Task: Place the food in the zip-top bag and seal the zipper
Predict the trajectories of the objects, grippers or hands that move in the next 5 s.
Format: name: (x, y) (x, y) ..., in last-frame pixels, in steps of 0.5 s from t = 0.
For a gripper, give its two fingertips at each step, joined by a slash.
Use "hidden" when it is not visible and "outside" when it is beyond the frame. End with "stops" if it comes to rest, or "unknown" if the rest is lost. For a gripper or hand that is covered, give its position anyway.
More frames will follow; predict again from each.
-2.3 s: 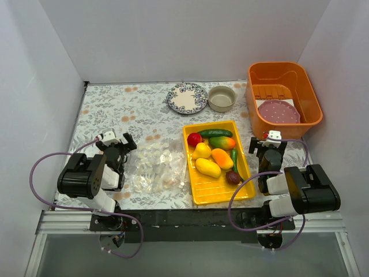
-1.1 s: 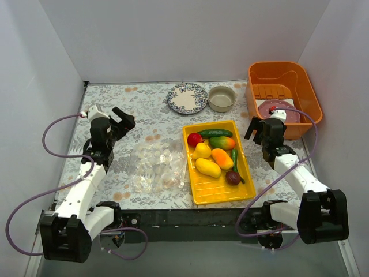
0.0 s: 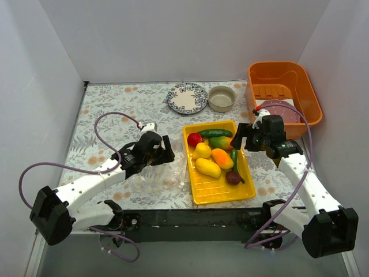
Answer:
clear zip-top bag: (157, 167) (157, 167) (157, 167) (151, 169) (147, 171) (143, 172) stops
robot's left gripper: (158, 158)/(173, 155) (171, 166)/(186, 167) (171, 166)/(187, 168) (152, 170)/(170, 169) (148, 156)/(167, 155) (158, 152)/(171, 152) (158, 154)/(168, 154) (163, 152)/(163, 152) (159, 151)/(168, 151) (158, 154)/(166, 155) (162, 156)/(163, 157)
robot's right gripper: (231, 143)/(247, 144) (227, 146)/(242, 146) (227, 140)/(241, 140) (228, 143)/(242, 144) (227, 145)/(241, 145) (227, 145)/(241, 146) (227, 146)/(242, 146) (225, 146)/(239, 146) (223, 147)/(236, 147) stops

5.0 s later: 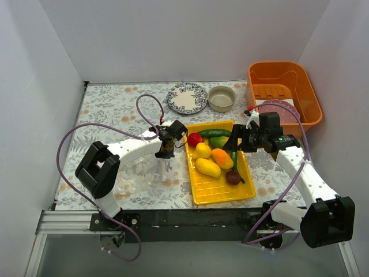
clear zip-top bag: (142, 170) (145, 167) (149, 164) (150, 163) (152, 162) (153, 159) stops
robot's left gripper: (162, 157)/(163, 157) (165, 147)/(166, 147) (165, 147)/(165, 147) (165, 147)/(166, 146) (162, 149)/(162, 149) (155, 150)/(156, 150) (157, 144)/(158, 144) (162, 149)/(163, 149) (164, 150)/(165, 150) stops
robot's right gripper: (223, 147)/(236, 148) (205, 148)/(214, 148) (177, 154)/(184, 155) (170, 158)/(174, 158) (177, 161)/(177, 161) (181, 163)/(181, 163) (173, 162)/(177, 162) (191, 151)/(202, 150) (217, 164)/(229, 164) (224, 172)/(237, 171) (224, 179)/(237, 178)

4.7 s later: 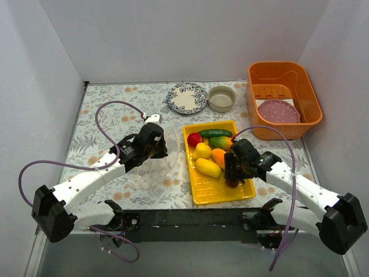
clear zip-top bag: (153, 158) (153, 158) (153, 158) (153, 158) (153, 158) (153, 157) (155, 153) (156, 148) stops
dark purple round fruit: (232, 181) (230, 181) (229, 181) (214, 163) (191, 158) (176, 155) (168, 157) (161, 158) (156, 160) stops
robot's left gripper: (165, 149)/(166, 149) (165, 149)/(166, 149) (166, 150)/(166, 150) (166, 150)/(166, 150) (167, 149)/(168, 149) (165, 147)/(166, 147) (163, 145)/(164, 145) (157, 135)/(158, 135) (154, 137)/(155, 137) stops
robot's right gripper: (225, 177)/(238, 176) (224, 181)/(237, 180) (223, 180)/(235, 179) (209, 159)/(219, 158) (185, 145)/(193, 144) (172, 155)/(180, 153) (169, 151)/(177, 149) (166, 150)/(178, 146) (177, 145)/(190, 142) (176, 145)/(188, 143) (173, 147)/(178, 147)

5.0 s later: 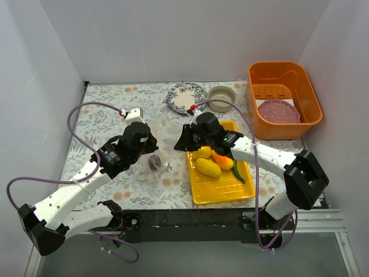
clear zip-top bag: (156, 147) (146, 126) (148, 142) (149, 152) (151, 153) (152, 153) stops
dark purple round fruit: (155, 163) (148, 144) (144, 153) (142, 159) stops
yellow mango: (208, 168) (208, 168) (208, 168) (208, 168) (208, 168) (208, 168) (207, 169) (205, 170) (204, 170) (204, 168) (202, 161)
robot's left gripper: (155, 140)/(156, 140) (131, 125)/(132, 125) (129, 134)/(130, 133) (147, 141)/(148, 141) (152, 141)/(153, 141) (154, 142)/(154, 142) (154, 142)/(155, 142) (154, 142)/(155, 142) (153, 144)/(154, 144) (154, 144)/(155, 143) (156, 143)/(157, 143)
robot's right gripper: (174, 147)/(176, 147) (162, 134)/(162, 134) (163, 148)/(163, 148) (175, 155)/(190, 151) (197, 161)/(214, 156) (202, 169)/(217, 160) (201, 174)/(213, 165) (200, 176)/(212, 167) (200, 176)/(210, 170) (200, 174)/(210, 168) (197, 165)/(208, 160)

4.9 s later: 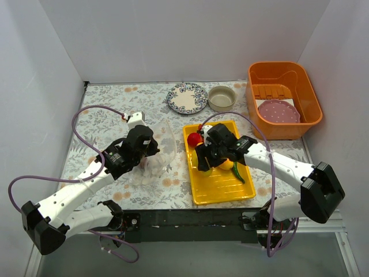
clear zip-top bag: (154, 154) (156, 155) (158, 156) (160, 156) (161, 156) (162, 156) (162, 156) (161, 160) stops
dark purple round fruit: (142, 161) (144, 162) (147, 163) (150, 163) (150, 163) (148, 163) (147, 162) hidden hidden hidden hidden
yellow mango: (205, 163) (189, 153) (178, 147) (176, 149) (170, 154) (160, 162) (159, 163) (157, 166) stops
robot's left gripper: (156, 143)/(156, 143) (158, 144)/(159, 144) (164, 144)/(165, 144) (166, 145)/(167, 145) (167, 145)/(167, 145) (164, 143)/(165, 143) (163, 144)/(163, 144) (164, 150)/(164, 150) stops
robot's right gripper: (199, 169)/(209, 163) (186, 154)/(196, 150) (173, 152)/(183, 149) (172, 153)/(182, 151) (173, 151)/(185, 148) (187, 145)/(202, 142) (206, 153)/(222, 151) (201, 155)/(219, 153) (210, 150)/(228, 148) (207, 133)/(225, 132) (210, 146)/(227, 146)

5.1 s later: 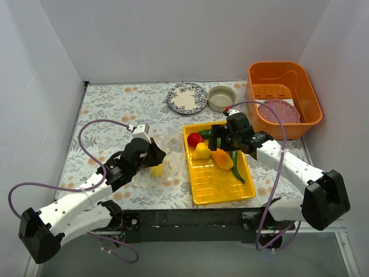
clear zip-top bag: (159, 162) (159, 162) (159, 162) (159, 162) (160, 161) (161, 160) (163, 161) (164, 158) (161, 148) (158, 136) (151, 135)
yellow mango: (156, 166) (156, 166) (156, 166) (156, 166) (157, 166) (159, 166) (163, 166) (159, 165) (161, 160) (163, 155) (148, 154)
yellow pear: (202, 151) (202, 151) (202, 151) (201, 151) (191, 151) (182, 151) (176, 153) (171, 157) (170, 153) (170, 147) (156, 143)
orange mango: (222, 159) (224, 165) stops
robot's left gripper: (164, 153)/(165, 153) (165, 154)/(165, 154) (166, 155)/(166, 155) (166, 155)/(166, 155) (166, 153)/(167, 153) (168, 151)/(168, 151) (169, 148)/(169, 148) (163, 143)/(163, 143) (161, 142)/(162, 141) (138, 130)/(139, 129) (139, 125)/(139, 124)
robot's right gripper: (209, 146)/(225, 146) (199, 150)/(214, 150) (196, 149)/(211, 150) (197, 149)/(210, 150) (197, 140)/(209, 140) (180, 151)/(192, 148) (171, 148)/(186, 144) (183, 134)/(199, 132) (188, 144)/(189, 144) (166, 123)/(166, 123) (156, 124)/(156, 124)

